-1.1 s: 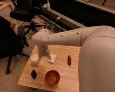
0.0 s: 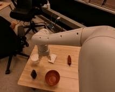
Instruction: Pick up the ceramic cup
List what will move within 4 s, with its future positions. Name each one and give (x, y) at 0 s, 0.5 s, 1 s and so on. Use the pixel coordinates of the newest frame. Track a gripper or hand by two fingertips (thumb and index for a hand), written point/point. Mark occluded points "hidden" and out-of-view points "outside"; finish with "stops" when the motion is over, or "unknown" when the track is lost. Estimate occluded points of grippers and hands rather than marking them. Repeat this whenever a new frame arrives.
white ceramic cup: (35, 59) (35, 59) (35, 59) (35, 59) (35, 59) (35, 59) (36, 59) (36, 55) (37, 51)
human hand: (17, 22)/(18, 23) (17, 21)/(19, 22) (16, 22)/(18, 22) (13, 21)/(15, 22) (14, 19)/(16, 19) (15, 12)/(17, 11) (23, 11)/(26, 11) (24, 10)/(28, 11) (25, 9)/(28, 10)
robot's right gripper: (40, 61)/(52, 59) (40, 61)/(52, 59) (40, 61)/(52, 59) (40, 60)/(51, 59) (37, 55)/(48, 53) (34, 54)/(44, 52) (34, 58)/(43, 56) (37, 59)/(42, 59) (41, 53)/(42, 53)

